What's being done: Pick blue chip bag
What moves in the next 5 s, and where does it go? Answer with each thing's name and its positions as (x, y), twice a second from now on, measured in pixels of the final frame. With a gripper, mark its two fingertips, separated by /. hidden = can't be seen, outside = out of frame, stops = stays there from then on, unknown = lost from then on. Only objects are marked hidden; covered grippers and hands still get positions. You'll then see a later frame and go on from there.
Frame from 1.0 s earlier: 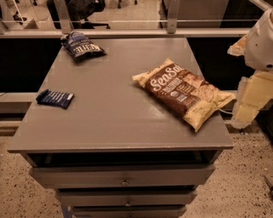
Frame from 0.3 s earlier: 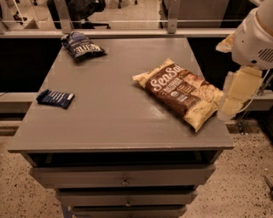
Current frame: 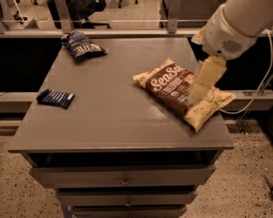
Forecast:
blue chip bag: (81, 46) (81, 46) (81, 46) (81, 46) (81, 46) (81, 46) (81, 46) (80, 45) (76, 45) (73, 43) (70, 37)
robot gripper with yellow fingers: (193, 101)/(193, 40) (155, 83)/(163, 30) (134, 73)/(148, 26) (114, 69)/(130, 25) (88, 63)/(107, 23) (75, 59)/(94, 25) (67, 60)/(84, 28) (63, 60)/(79, 33) (66, 57)/(76, 37) (71, 48)/(74, 41) (74, 39)/(76, 34)

